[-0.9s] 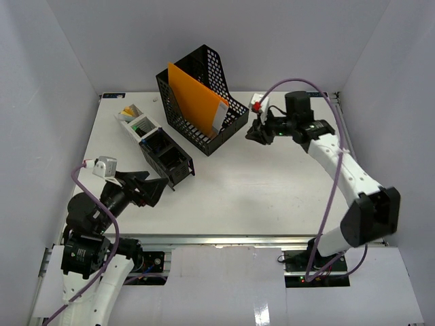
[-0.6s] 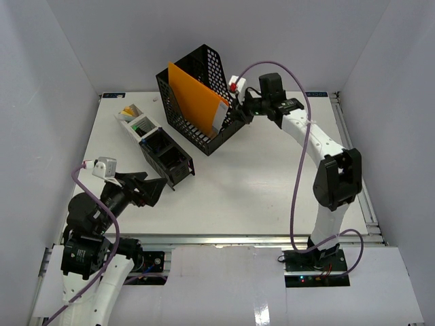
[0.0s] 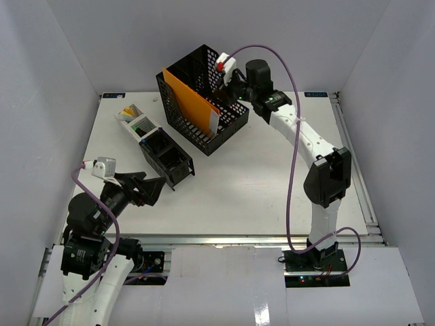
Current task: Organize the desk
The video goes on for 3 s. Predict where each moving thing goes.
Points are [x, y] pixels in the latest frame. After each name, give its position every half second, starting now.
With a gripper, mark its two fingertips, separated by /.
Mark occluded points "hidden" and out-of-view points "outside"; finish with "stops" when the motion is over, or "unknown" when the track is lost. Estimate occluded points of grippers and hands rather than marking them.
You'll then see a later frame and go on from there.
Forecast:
robot's left gripper: [146, 171]/[165, 176] [147, 173]/[166, 176] [146, 173]/[165, 178] [146, 175]/[165, 179] [146, 174]/[165, 179] [150, 173]/[168, 178] [151, 180]/[168, 187]
robot's right gripper: [213, 93]/[216, 90] [230, 129]/[235, 107] [214, 131]/[220, 114] [207, 108]/[208, 107] [215, 119]/[228, 102] [265, 150]/[283, 135] [285, 153]/[308, 145]

